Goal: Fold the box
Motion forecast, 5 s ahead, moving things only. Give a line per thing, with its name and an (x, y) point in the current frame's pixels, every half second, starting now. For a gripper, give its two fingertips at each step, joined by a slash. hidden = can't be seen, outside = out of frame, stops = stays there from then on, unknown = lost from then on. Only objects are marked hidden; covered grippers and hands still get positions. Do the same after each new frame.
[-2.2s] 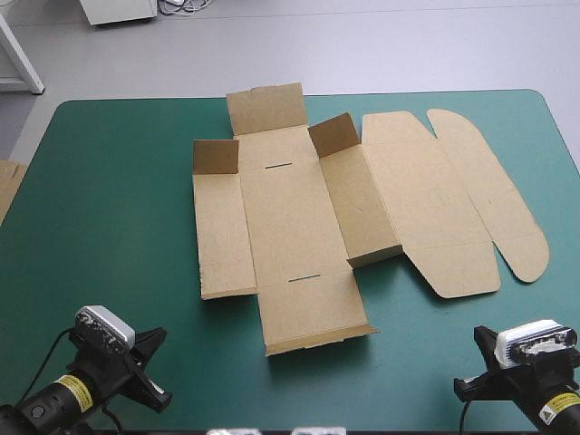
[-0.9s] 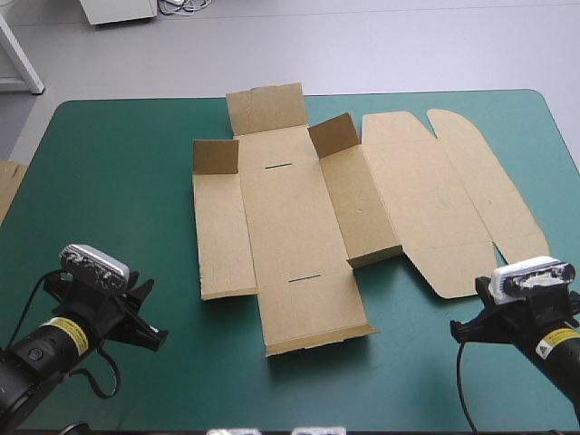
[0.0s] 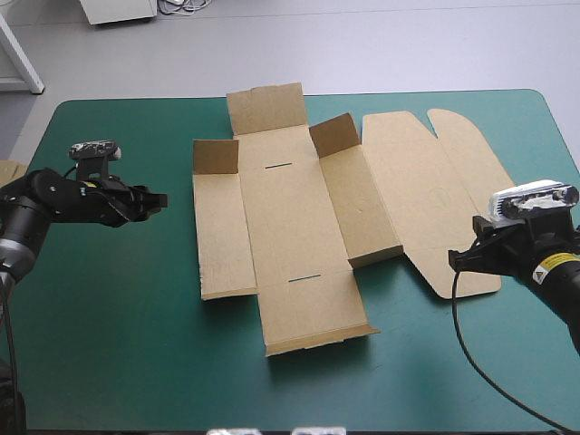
brown cardboard box: (355, 216) (355, 216) (355, 216) (356, 216) (361, 218) (372, 229) (374, 229) (348, 220) (318, 224) (295, 236) (307, 245)
left gripper: (163, 202)/(163, 207) (172, 226)/(171, 233) (197, 246)/(192, 255) (219, 239)/(210, 247) (234, 237)/(229, 242) (238, 229)/(235, 233) (236, 204)/(233, 209) (233, 151)/(229, 151) (239, 119)/(237, 115) (256, 110)/(254, 105) (292, 130)/(292, 125)
right gripper: (488, 237)/(494, 234) (482, 243)/(488, 239) (475, 246)/(480, 242) (474, 247)/(479, 243) (473, 246)/(478, 242) (472, 242)/(477, 239) (474, 231)/(479, 228) (477, 221)/(482, 217) (477, 219)/(483, 215) (477, 218)/(482, 215) (496, 210)/(502, 206)

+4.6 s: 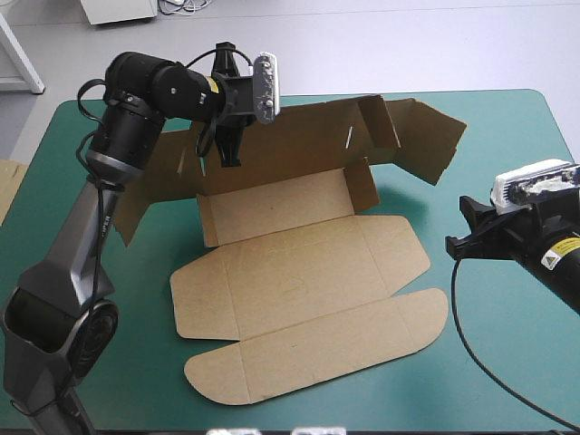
brown cardboard box: (294, 239) (311, 247) (333, 257) (348, 264) (348, 265) (347, 267) (345, 268) stops
left gripper: (264, 113)/(263, 108) (298, 135)/(298, 129) (307, 159)/(307, 153) (316, 163)/(316, 157) (316, 164)/(316, 157) (316, 166)/(316, 159) (316, 169)/(316, 163) stops
right gripper: (477, 218)/(482, 215) (501, 209)/(507, 205) (521, 213)/(527, 209) (539, 225)/(544, 221) (554, 241)/(559, 237) (544, 207)/(548, 204) (530, 167)/(533, 162) (508, 135)/(509, 130) (474, 136)/(475, 130) (459, 149)/(460, 143) (456, 162)/(457, 156)

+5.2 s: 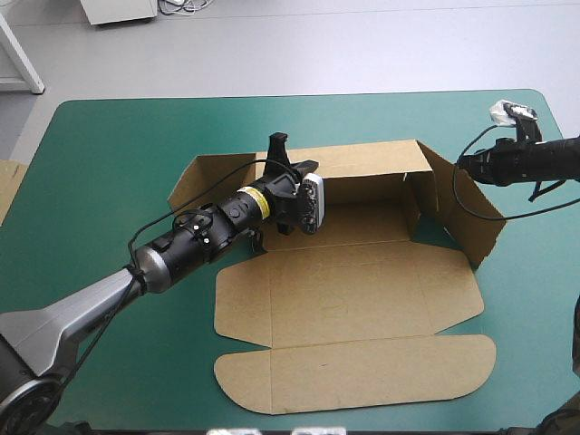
brown cardboard box: (343, 271) (341, 266) (339, 266) (337, 266) (337, 266) (339, 265) (340, 265) (342, 265) (344, 268) (355, 281) (352, 281)
left gripper: (318, 170)/(318, 164) (318, 156)/(318, 150) (318, 154)/(318, 148) (318, 155)/(318, 149) (319, 159)/(319, 153) (321, 161)/(321, 155) (323, 162)/(323, 155) (325, 163)/(325, 156) (326, 187)/(333, 150) (350, 222)/(359, 174) (301, 172)/(285, 139)
right gripper: (457, 165)/(458, 160) (462, 158)/(463, 152) (449, 185)/(449, 180) (426, 212)/(426, 206) (406, 214)/(406, 208) (405, 209)/(407, 205) (408, 203)/(413, 200) (412, 196)/(419, 196) stops

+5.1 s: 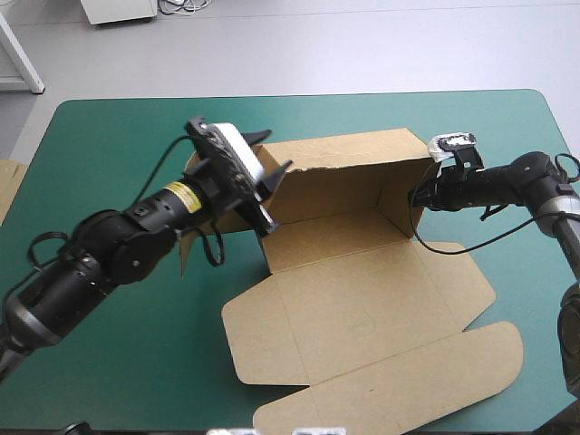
brown cardboard box: (352, 281) (351, 281) (358, 281) (359, 279) (359, 284) (359, 283) (360, 287) (362, 296) (361, 299) (360, 296) (358, 291)
left gripper: (292, 162)/(271, 132) (153, 115)/(120, 101) (97, 168)/(67, 167) (112, 204)/(101, 202) (125, 215)/(121, 212) (129, 214)/(124, 211) (131, 214)/(126, 211) (136, 215)/(132, 212) (138, 215)/(134, 213) stops
right gripper: (409, 197)/(417, 197) (409, 197)/(417, 197) (417, 197)/(425, 197) (429, 194)/(436, 195) (426, 197)/(433, 198) (419, 194)/(427, 195) (418, 201)/(426, 202) (421, 236)/(428, 234) (421, 247)/(433, 242) (424, 237)/(436, 233) (427, 223)/(437, 222)

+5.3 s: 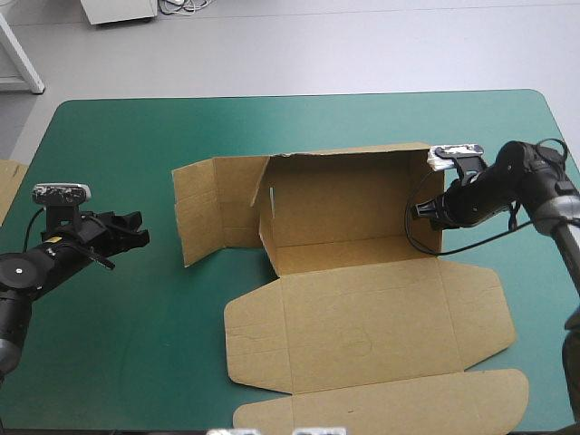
brown cardboard box: (357, 288) (355, 281) (353, 274) (351, 270) (350, 258) (354, 235) (360, 228) (359, 228) (363, 226) (374, 225) (381, 225)
left gripper: (141, 217)/(137, 214) (142, 217)/(138, 215) (143, 218)/(139, 215) (145, 219)/(140, 216) (142, 218)/(137, 216) (132, 212)/(127, 209) (146, 209)/(142, 205) (187, 208)/(184, 203) (222, 197)/(220, 191) (236, 168)/(235, 162) (246, 154)/(245, 147)
right gripper: (429, 216)/(438, 216) (416, 201)/(427, 200) (403, 187)/(417, 185) (395, 180)/(408, 178) (402, 176)/(410, 174) (421, 157)/(428, 156) (434, 145)/(440, 144) (436, 141)/(442, 140) (436, 141)/(443, 140) (439, 141)/(446, 140) (442, 142)/(448, 141)

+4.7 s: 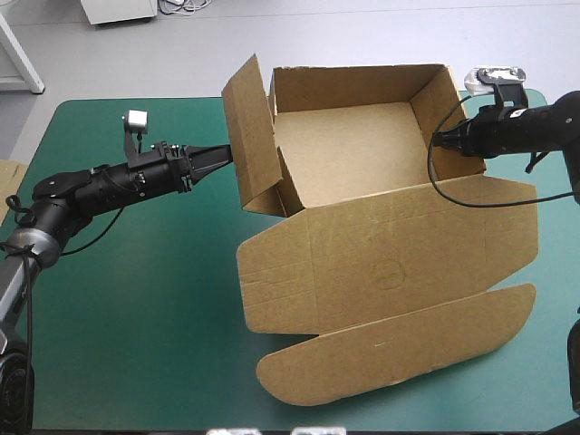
brown cardboard box: (379, 225) (381, 225) (382, 225) (381, 233) (375, 252) (372, 259) (369, 259) (345, 262) (321, 271) (308, 279) (305, 277)
left gripper: (237, 155)/(237, 149) (251, 153)/(250, 146) (256, 145)/(254, 138) (261, 143)/(259, 136) (274, 166)/(273, 160) (282, 183)/(278, 180) (284, 187)/(268, 187) (270, 188)/(254, 188) (254, 195)/(240, 193) (245, 200)/(232, 199) (243, 199)/(230, 197)
right gripper: (440, 141)/(447, 140) (442, 142)/(449, 141) (443, 143)/(449, 142) (438, 148)/(445, 147) (429, 158)/(436, 157) (425, 163)/(433, 162) (425, 165)/(432, 165) (406, 173)/(414, 173) (384, 185)/(391, 185) (369, 195)/(377, 195) (364, 194)/(371, 194)

